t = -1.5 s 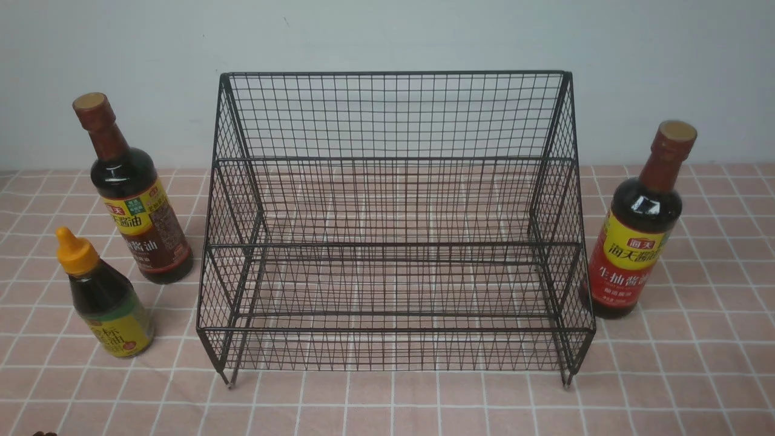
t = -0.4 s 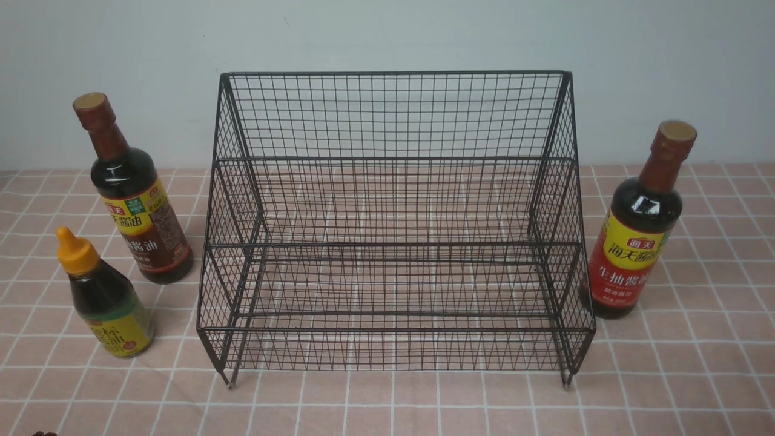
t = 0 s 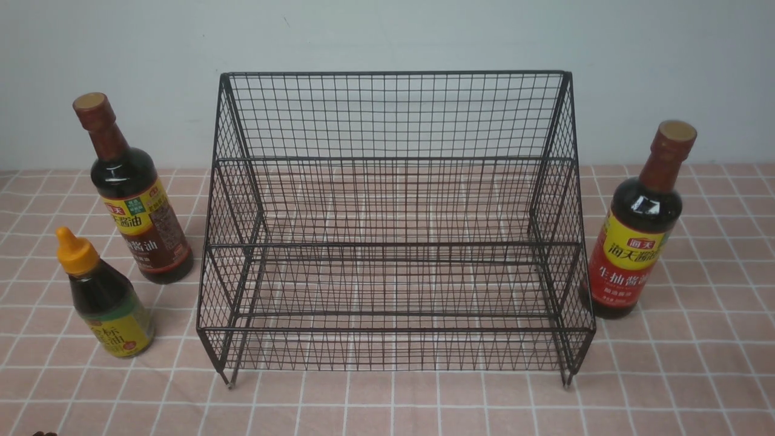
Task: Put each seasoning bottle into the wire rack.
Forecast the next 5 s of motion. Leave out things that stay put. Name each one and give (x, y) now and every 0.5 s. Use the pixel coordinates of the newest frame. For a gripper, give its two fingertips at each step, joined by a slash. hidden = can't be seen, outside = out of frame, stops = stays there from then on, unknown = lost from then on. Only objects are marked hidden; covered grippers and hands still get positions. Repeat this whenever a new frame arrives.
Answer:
soy sauce bottle with red and yellow label: (639, 225) (639, 225) (639, 225) (635, 190) (628, 132) (622, 74) (571, 80) (532, 116) (525, 140) (515, 174) (504, 205)
right gripper: outside outside (670, 80)/(727, 68) outside outside outside (517, 0)/(545, 0) (504, 16)/(535, 12) (493, 43)/(527, 34) (486, 87)/(518, 74) (480, 124)/(513, 108)

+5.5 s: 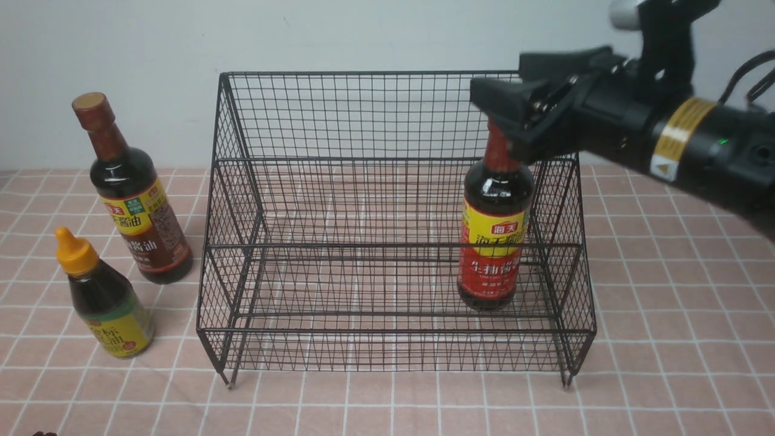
right gripper: (475, 92)/(524, 64) (666, 7)/(690, 70) outside outside outside outside outside outside outside outside outside

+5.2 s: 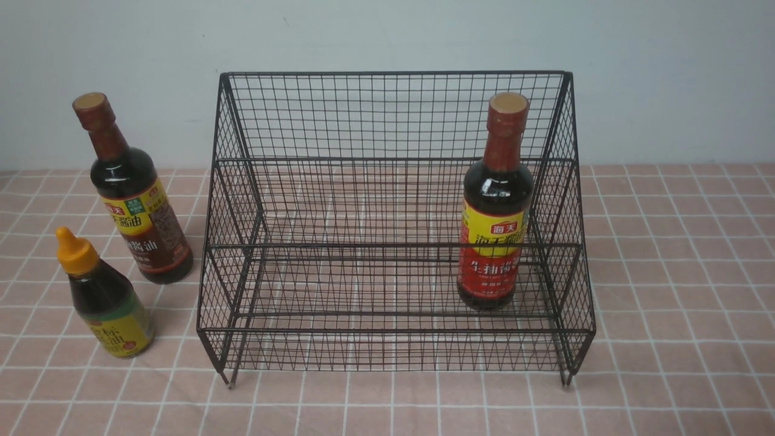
soy sauce bottle with brown and yellow label: (136, 197) (136, 197) (136, 197) (136, 197) (136, 197) (129, 180) (87, 72) (142, 11) (230, 28) (270, 68) (296, 116)
left gripper: outside (31, 51)/(97, 107) (65, 4)/(114, 35) (97, 68)/(138, 94) (125, 110)/(160, 131) (125, 97)/(164, 123) outside outside outside outside (315, 33)/(337, 64)

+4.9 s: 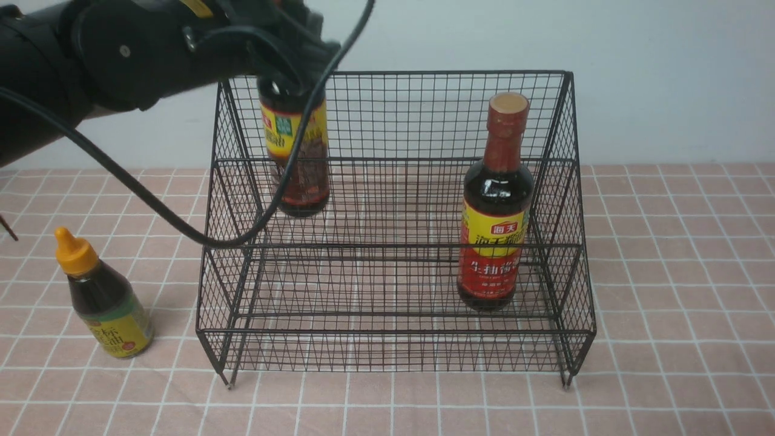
soy sauce bottle with brown and yellow label: (293, 107) (305, 141) (306, 158) stops
small squeeze bottle with orange cap: (107, 299) (107, 299) (107, 299) (107, 299) (107, 299) (107, 299) (107, 299) (107, 299) (101, 303) (85, 177) (245, 218)
left gripper: (312, 23)/(334, 53) (322, 61)/(345, 92) (317, 50)/(338, 83) (303, 4)/(317, 36) outside outside (30, 186)/(63, 215) (77, 210)/(105, 234) (69, 223)/(110, 243) (29, 75)/(63, 93) (212, 109)/(245, 126)

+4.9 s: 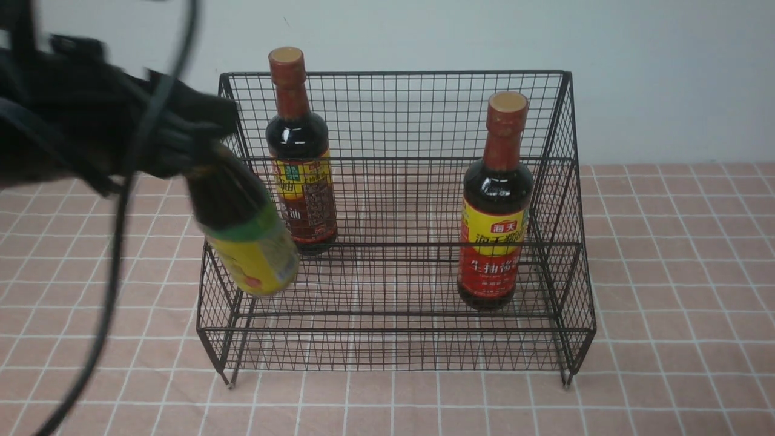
small squeeze bottle with orange cap: (237, 212) (297, 257) (309, 294) stops
left gripper: (200, 99)/(234, 116) (291, 172)/(315, 189) (295, 200)/(318, 231) (297, 191)/(321, 228) (255, 123)/(247, 171) outside outside outside outside outside outside

